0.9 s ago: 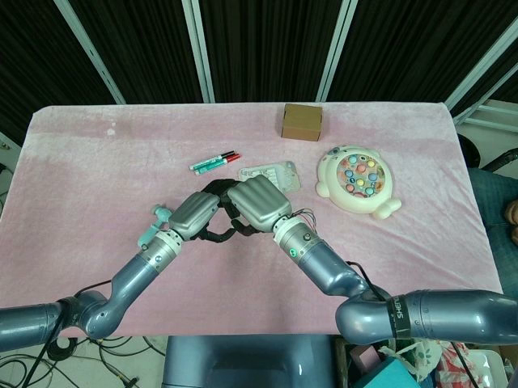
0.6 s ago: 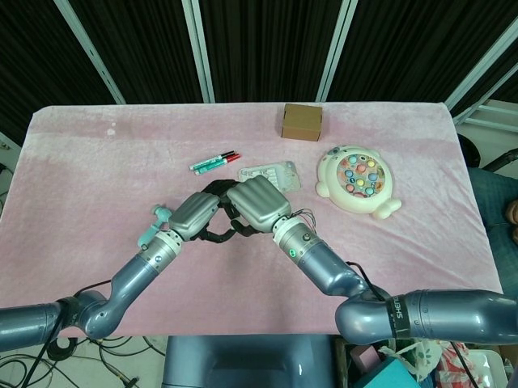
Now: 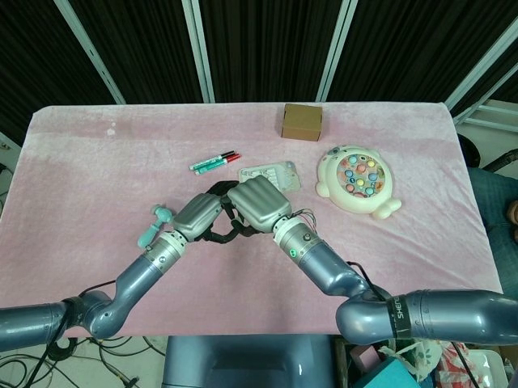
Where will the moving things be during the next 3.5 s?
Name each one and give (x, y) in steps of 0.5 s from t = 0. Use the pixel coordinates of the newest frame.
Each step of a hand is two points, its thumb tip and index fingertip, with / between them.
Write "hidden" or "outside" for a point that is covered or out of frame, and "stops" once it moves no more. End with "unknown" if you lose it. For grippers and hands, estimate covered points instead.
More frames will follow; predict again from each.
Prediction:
light green clothespin: (242, 220) (243, 220) (238, 222) (215, 217) (207, 226) (213, 245) (210, 236) (210, 236)
left robot hand: (239, 229)/(240, 218) (240, 229)/(240, 218) (235, 226)/(238, 215) (212, 218)/(214, 210) (205, 226)/(206, 221) (210, 245)/(213, 236) (203, 243)/(216, 209) (195, 223)/(206, 175)
right robot hand: (232, 221)/(232, 217) (233, 221)/(233, 217) (238, 218)/(236, 209) (258, 206)/(257, 200) (280, 219)/(280, 215) (285, 240)/(284, 236) (295, 260)/(286, 240) (316, 237)/(299, 183)

